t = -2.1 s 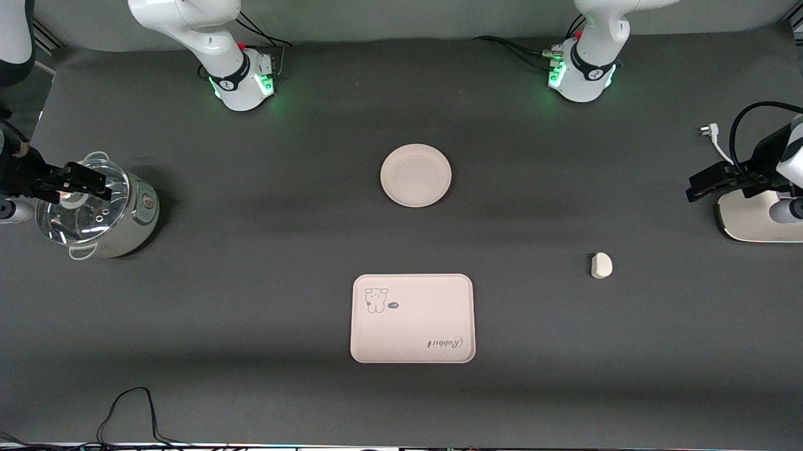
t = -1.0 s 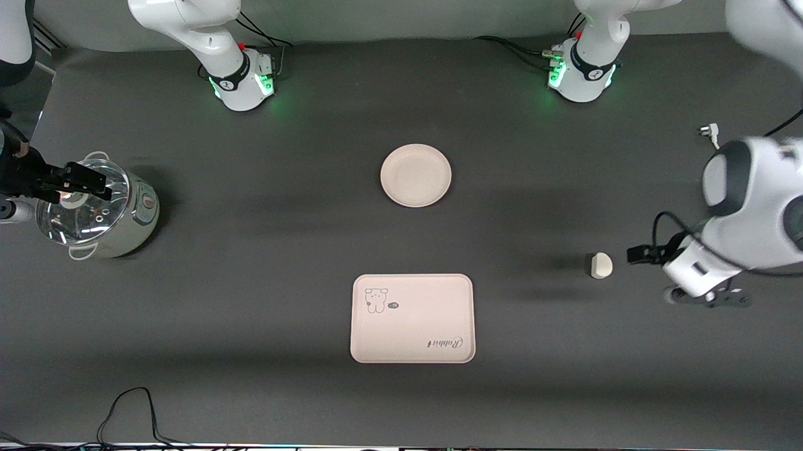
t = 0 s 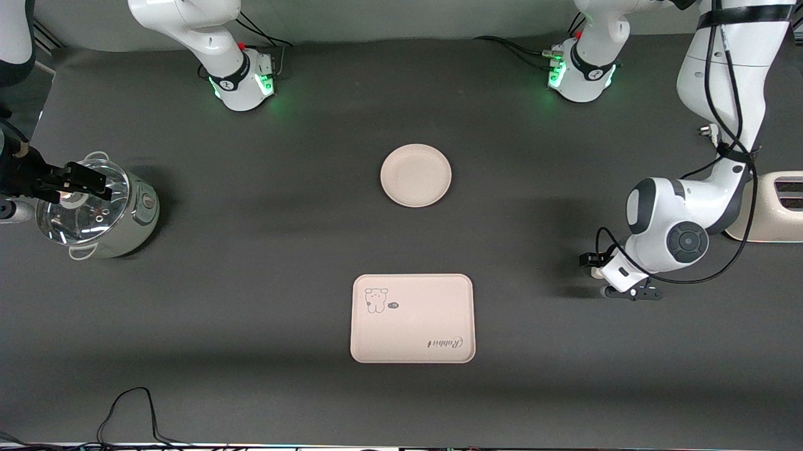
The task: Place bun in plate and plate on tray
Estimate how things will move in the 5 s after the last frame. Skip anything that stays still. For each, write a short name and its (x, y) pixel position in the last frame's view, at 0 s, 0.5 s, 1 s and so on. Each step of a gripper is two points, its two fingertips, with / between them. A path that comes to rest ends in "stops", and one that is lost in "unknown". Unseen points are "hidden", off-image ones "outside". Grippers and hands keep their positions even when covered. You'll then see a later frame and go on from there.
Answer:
white bun: (601, 264) (593, 265) hidden hidden hidden hidden hidden hidden hidden (430, 184) (430, 184)
robot's left gripper: (584, 264)/(613, 265) (593, 266)/(599, 266) (509, 217)/(512, 217) (430, 184)/(433, 184) (415, 184)/(418, 183) (405, 181)/(424, 179) (400, 179)/(431, 176) (399, 179)/(430, 176) (405, 205)/(440, 205) (520, 219)/(566, 218) (641, 202)/(692, 202)
robot's right gripper: (61, 199)/(108, 196) (61, 199)/(108, 196) (61, 199)/(108, 196) (61, 199)/(108, 196) (61, 199)/(108, 196) (61, 199)/(108, 196) (61, 199)/(108, 196) (61, 199)/(109, 196) (65, 197)/(113, 194) (151, 180)/(198, 175) (305, 124)/(350, 122)

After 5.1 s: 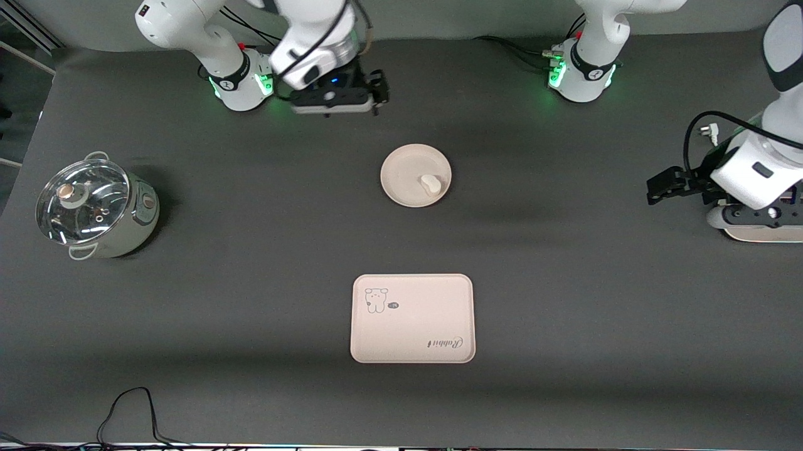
white bun: (430, 184) (430, 184) (430, 184) (430, 184) (430, 184) (430, 184) (433, 179) (437, 171) (439, 166) (445, 217) (450, 271)
round beige plate: (415, 175) (415, 175) (415, 175) (415, 175) (415, 175) (415, 175) (416, 174) (417, 168) (418, 161) (422, 211) (427, 264)
robot's left gripper: (650, 200)/(702, 200) (661, 201)/(713, 200) (664, 202)/(717, 201) (664, 203)/(717, 202) (670, 203)/(723, 202) stops
robot's right gripper: (328, 114)/(372, 113) (353, 131)/(394, 126) (354, 168)/(388, 162) (354, 183)/(384, 179) (363, 177)/(392, 174) (371, 172)/(393, 169) (380, 173)/(385, 172) (383, 173)/(385, 173) (380, 163)/(382, 162) (377, 186)/(379, 186) (383, 262)/(384, 262)

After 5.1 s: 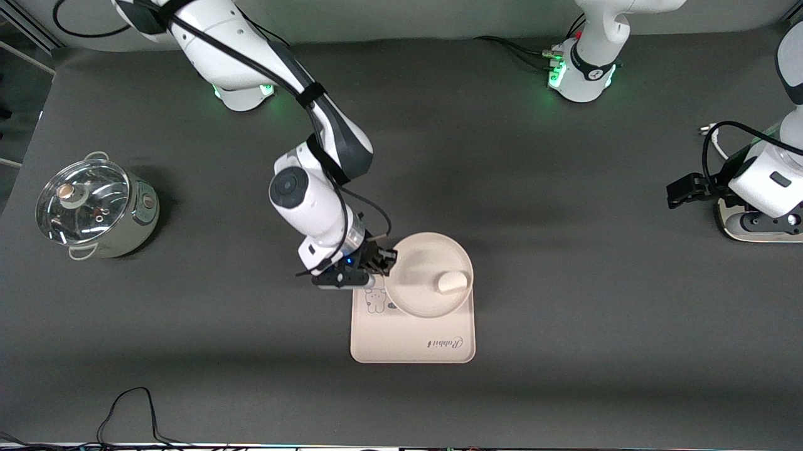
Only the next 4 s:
white bun: (452, 282) (442, 312) (438, 327) stops
round beige plate: (428, 274) (420, 305) (417, 319) stops
robot's right gripper: (385, 274)/(387, 274) (378, 308)/(380, 308) (378, 316)/(380, 316) (371, 317)/(388, 318) (334, 302)/(369, 305) (210, 230)/(253, 229) (93, 207)/(141, 200) (67, 207)/(116, 202) (67, 207)/(116, 202)

